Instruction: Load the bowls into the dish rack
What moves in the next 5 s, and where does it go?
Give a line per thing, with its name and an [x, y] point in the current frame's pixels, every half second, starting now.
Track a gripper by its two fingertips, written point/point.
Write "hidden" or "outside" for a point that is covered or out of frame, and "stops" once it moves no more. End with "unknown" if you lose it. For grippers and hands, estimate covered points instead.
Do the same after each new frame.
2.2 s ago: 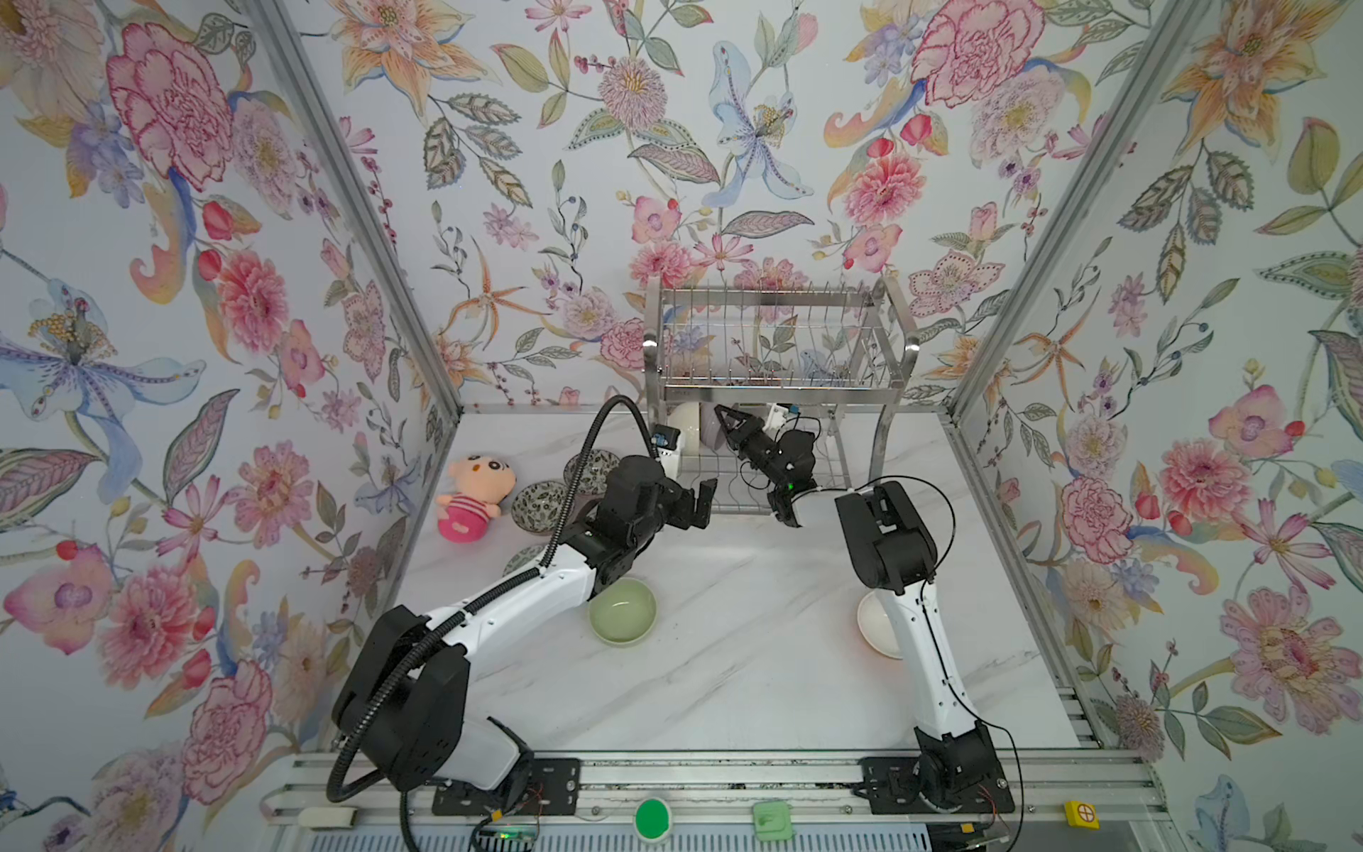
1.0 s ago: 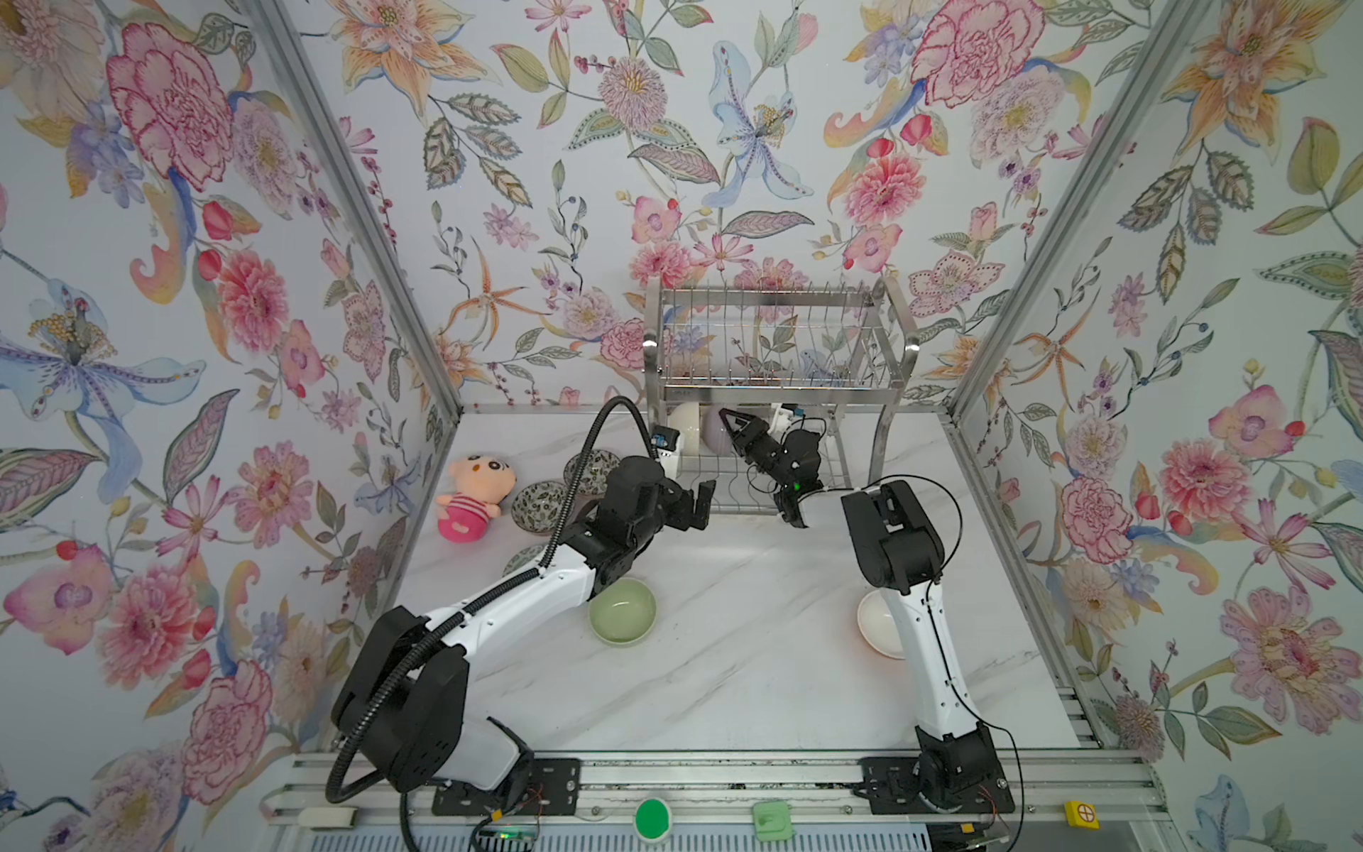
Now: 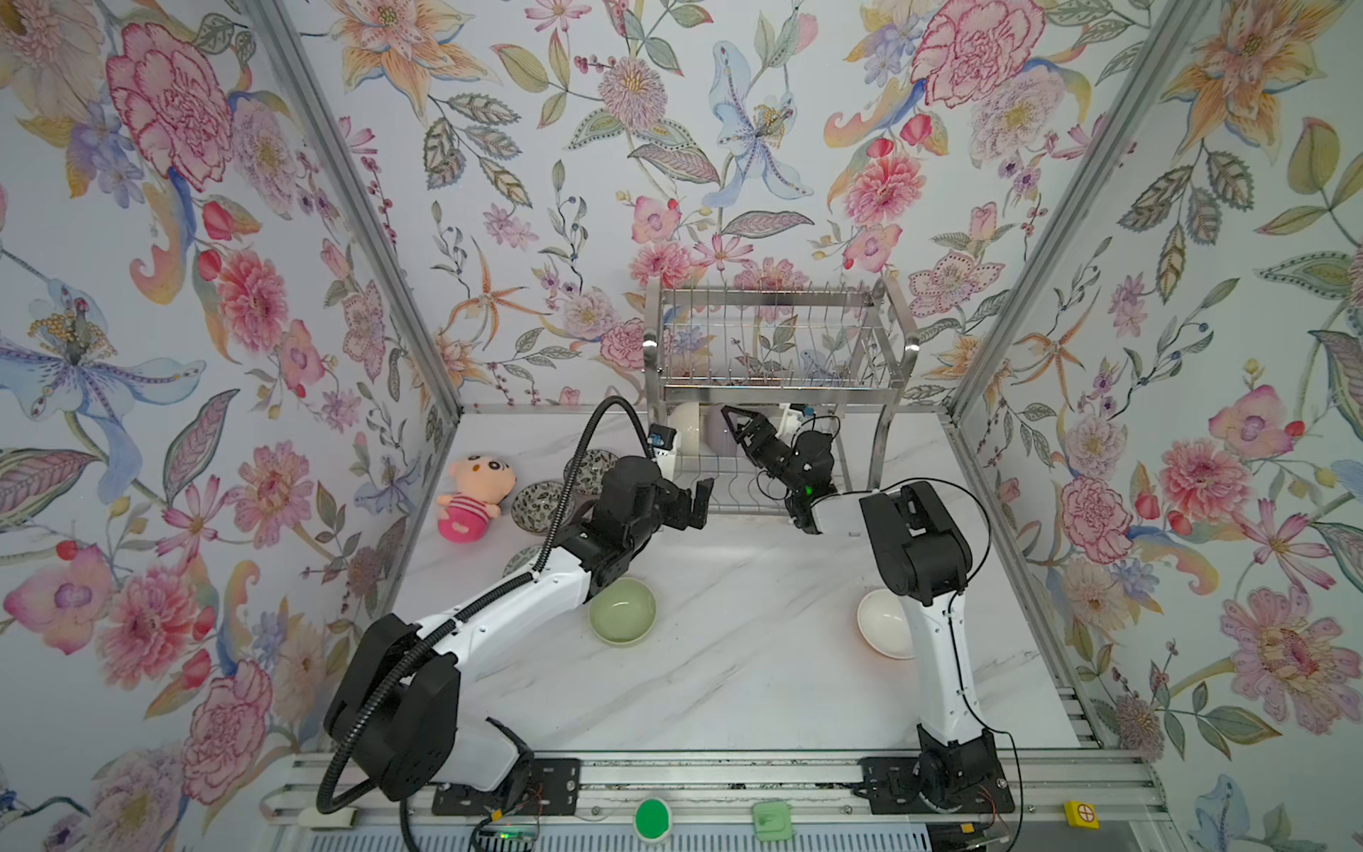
green bowl: [622, 611] [622, 611] [622, 611] [622, 611] [622, 611] [622, 611] [622, 611] hidden hidden hidden [730, 567]
robot's left gripper: [661, 468]/[713, 483] [660, 466]/[712, 481] [652, 480]/[704, 495] [629, 500]/[682, 513] [609, 562]/[662, 571] [627, 604]/[665, 609] [644, 610]/[661, 612] [659, 605]/[663, 606] [682, 595]/[685, 596] [730, 588]/[733, 589] [751, 571]/[757, 574]
robot's right gripper: [723, 409]/[735, 426] [729, 408]/[745, 424] [738, 423]/[762, 436] [712, 463]/[753, 457] [715, 524]/[760, 501] [733, 510]/[781, 490] [736, 527]/[782, 503] [743, 526]/[787, 504] [755, 517]/[800, 496] [791, 502]/[839, 494] [806, 497]/[854, 497]

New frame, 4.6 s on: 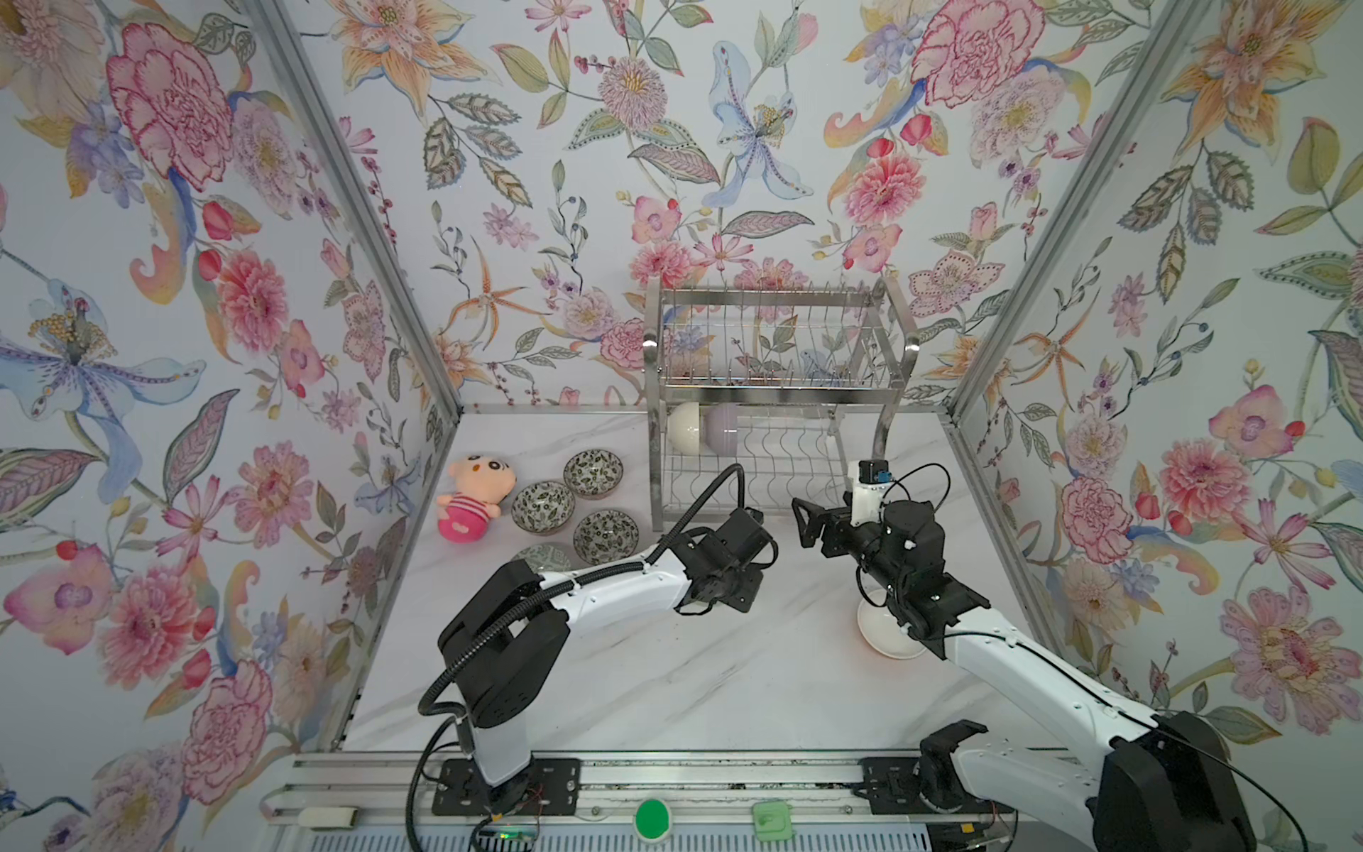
green bowl: hidden [730, 567] [730, 567] [730, 567] [730, 567] [730, 567] hidden hidden [736, 544] [768, 505] [782, 473]
robot's left gripper: [741, 583]/[744, 584] [754, 567]/[762, 570] [746, 554]/[762, 561] [655, 508]/[689, 513] [627, 562]/[662, 556] [625, 567]/[656, 561] [624, 566]/[655, 560] [622, 567]/[654, 560] [631, 559]/[669, 556] [664, 546]/[709, 551] [683, 527]/[729, 535]
robot's right gripper: [794, 502]/[843, 495] [806, 497]/[854, 497] [806, 499]/[854, 499] [787, 511]/[835, 509] [697, 545]/[737, 529] [680, 569]/[710, 555] [689, 575]/[704, 568] [692, 573]/[695, 571] [703, 548]/[706, 547] [749, 496]/[752, 496] [757, 473]/[759, 474]

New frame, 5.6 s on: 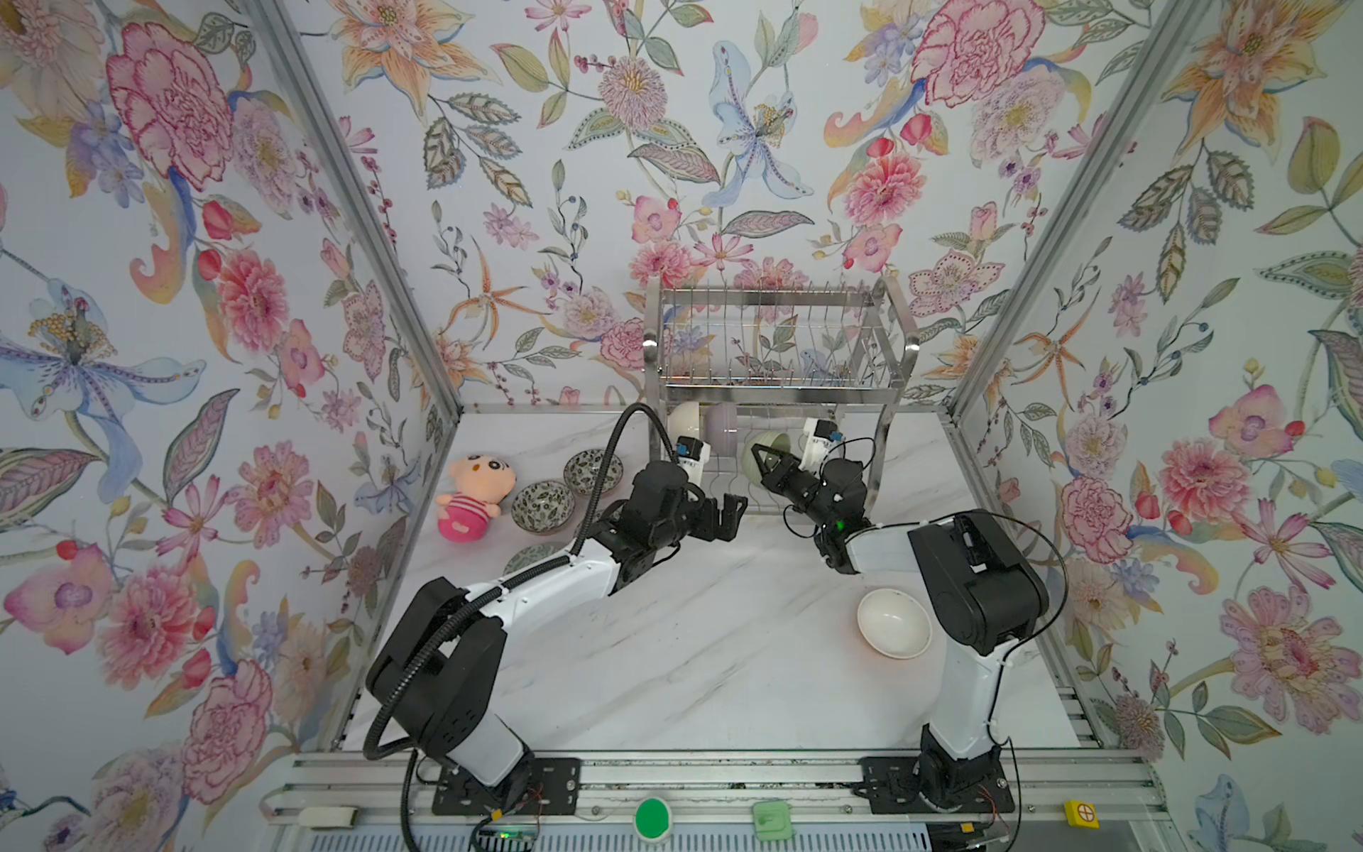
green bowl: [771, 454] [767, 441] [764, 435] [762, 429] stops
robot's right gripper: [754, 446]/[756, 447] [756, 429]/[758, 430] [760, 420]/[761, 421] [759, 412]/[760, 413] [755, 405]/[756, 406] [751, 402]/[752, 404] [751, 402]/[751, 403] [756, 399]/[756, 400] [756, 398]/[756, 400] [754, 405]/[754, 408] [754, 411]/[756, 415]

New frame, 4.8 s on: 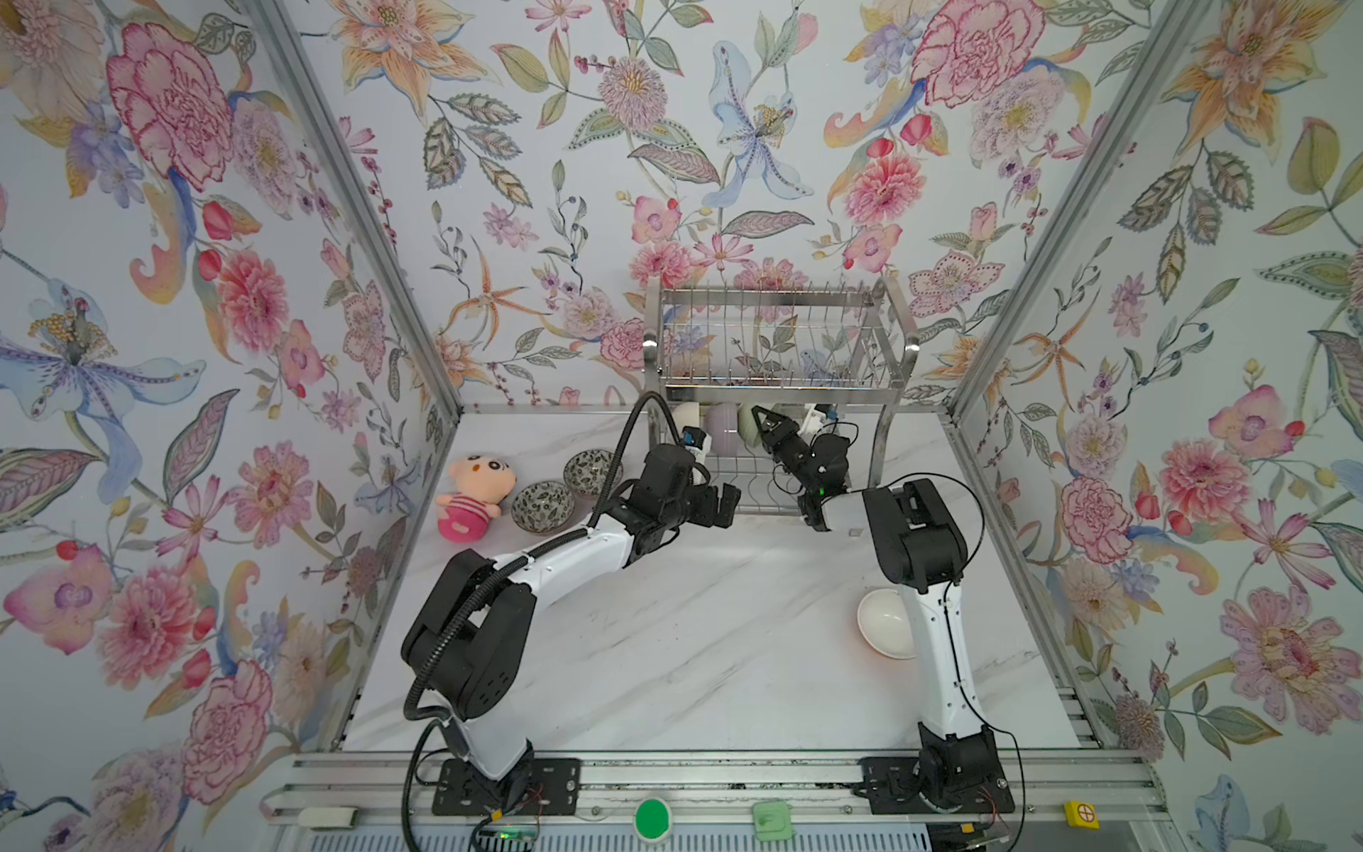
robot's left gripper: [691, 483]/[738, 493] [691, 483]/[738, 493] [692, 484]/[739, 494] [692, 484]/[739, 494] [694, 484]/[742, 495] [693, 482]/[741, 493] [690, 476]/[740, 486] [686, 476]/[736, 487] [676, 486]/[726, 497] [667, 488]/[718, 499] [667, 513]/[715, 525]
robot's right gripper: [753, 409]/[755, 412] [755, 411]/[757, 416] [755, 416]/[758, 422] [761, 417]/[765, 425] [764, 415]/[768, 423] [764, 417]/[770, 424] [763, 418]/[771, 426] [757, 415]/[767, 423] [761, 425]/[772, 432] [748, 446]/[767, 451] [749, 481]/[795, 481]

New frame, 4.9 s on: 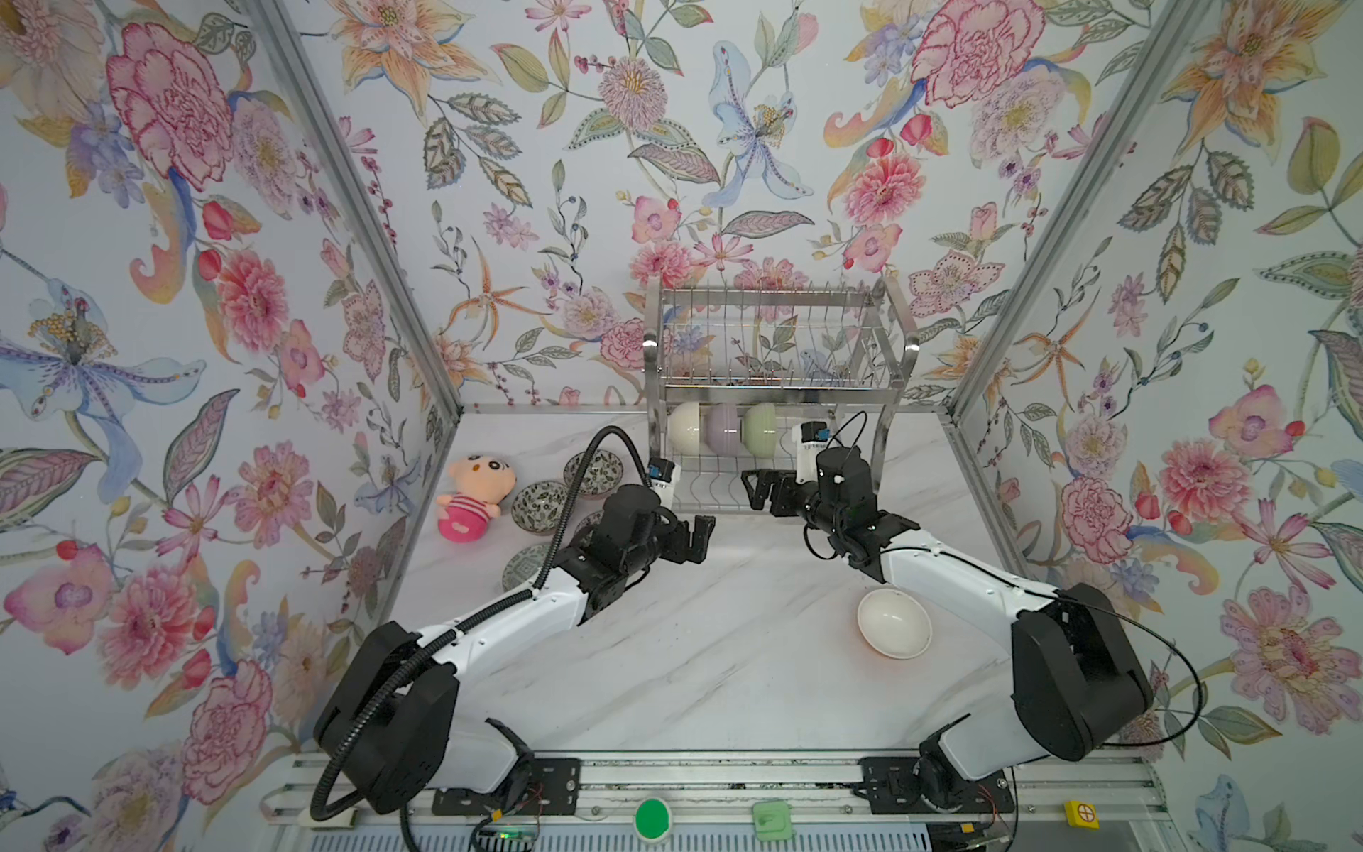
orange bowl with white inside: [894, 622] [894, 622] [894, 622] hidden hidden hidden hidden hidden [753, 542] [770, 493] [786, 446]
robot's left gripper: [665, 510]/[715, 523] [704, 525]/[750, 544] [729, 531]/[774, 553] [729, 530]/[774, 553] [730, 529]/[775, 551] [713, 520]/[759, 538] [687, 526]/[732, 540] [679, 536]/[724, 550] [675, 532]/[720, 545] [691, 510]/[736, 523] [700, 500]/[746, 514]
robot's right gripper: [744, 476]/[788, 476] [805, 533]/[860, 541] [845, 582]/[900, 602] [838, 596]/[877, 613] [836, 596]/[856, 604] [808, 593]/[818, 594] [782, 578]/[786, 577] [762, 562]/[766, 561] [741, 531]/[744, 531] [785, 459]/[787, 460] [784, 437]/[785, 437]

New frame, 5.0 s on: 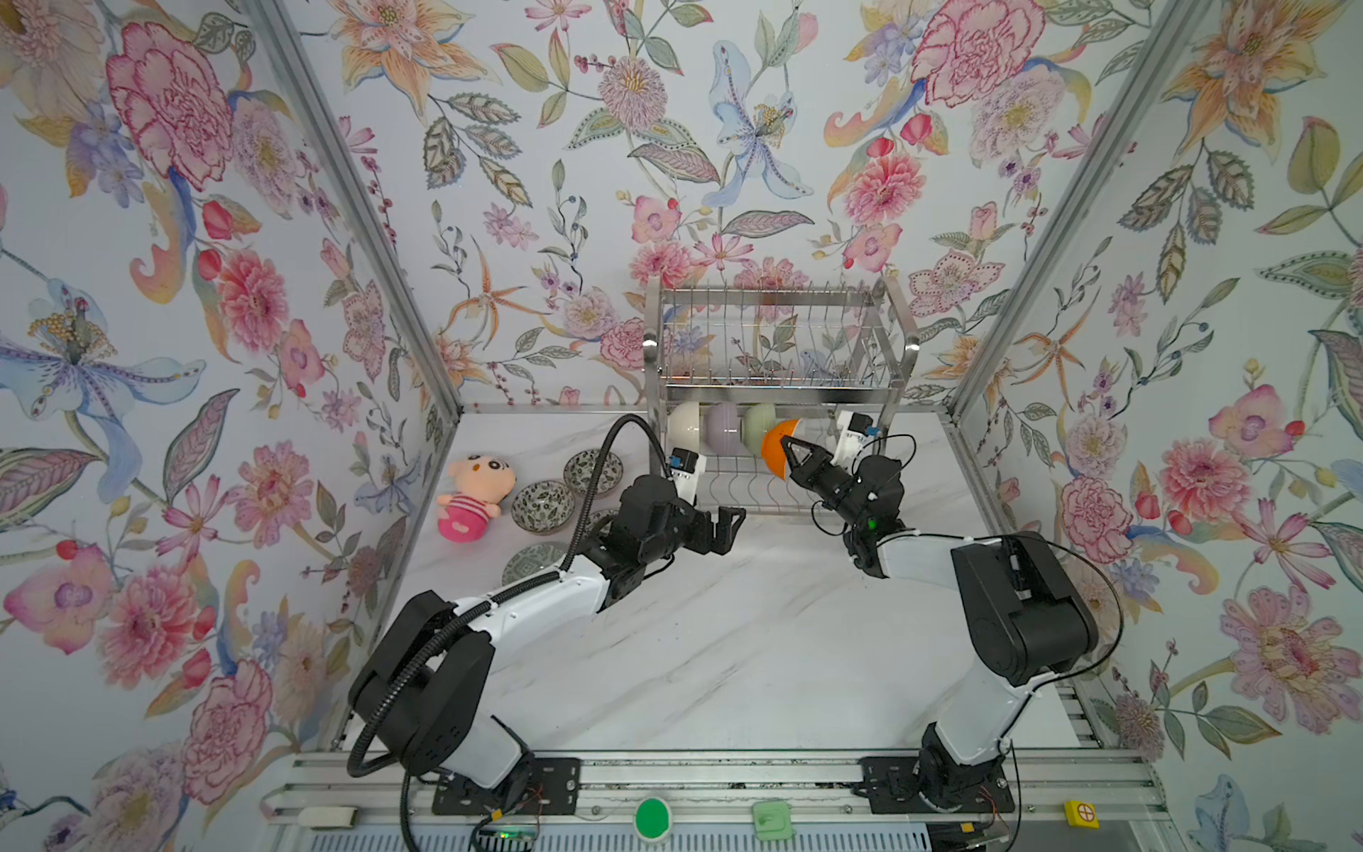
robot's right gripper: [784, 438]/[785, 439] [793, 423]/[794, 424] [794, 416]/[795, 417] [801, 419]/[802, 420] [788, 412]/[790, 413] stops

